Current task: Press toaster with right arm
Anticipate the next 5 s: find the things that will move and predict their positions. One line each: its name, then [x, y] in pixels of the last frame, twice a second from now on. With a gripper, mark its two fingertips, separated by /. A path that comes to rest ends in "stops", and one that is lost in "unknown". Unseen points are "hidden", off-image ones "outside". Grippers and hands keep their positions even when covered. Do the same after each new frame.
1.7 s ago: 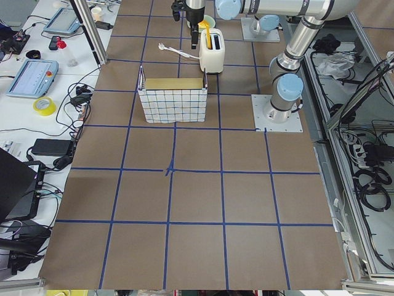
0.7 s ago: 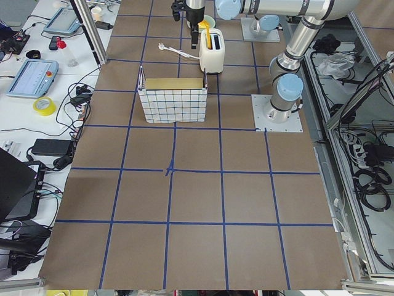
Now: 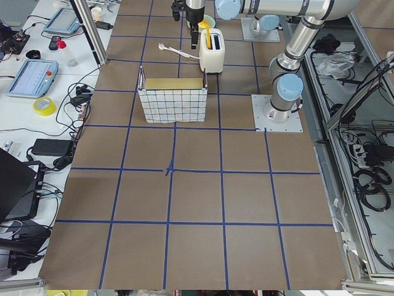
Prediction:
robot's right gripper: outside outside outside [207, 13]/[207, 13] [207, 19]/[207, 19] [206, 23]/[206, 23] [206, 25]/[206, 25] [208, 27]/[208, 27] [210, 27]/[210, 27] stops

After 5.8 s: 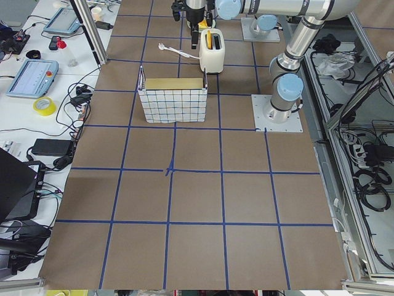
robot's right gripper: [210, 32]/[211, 32] [211, 33]/[211, 33] [210, 33]/[210, 33] [207, 27]/[207, 27] [201, 9]/[201, 9] outside outside outside outside outside outside

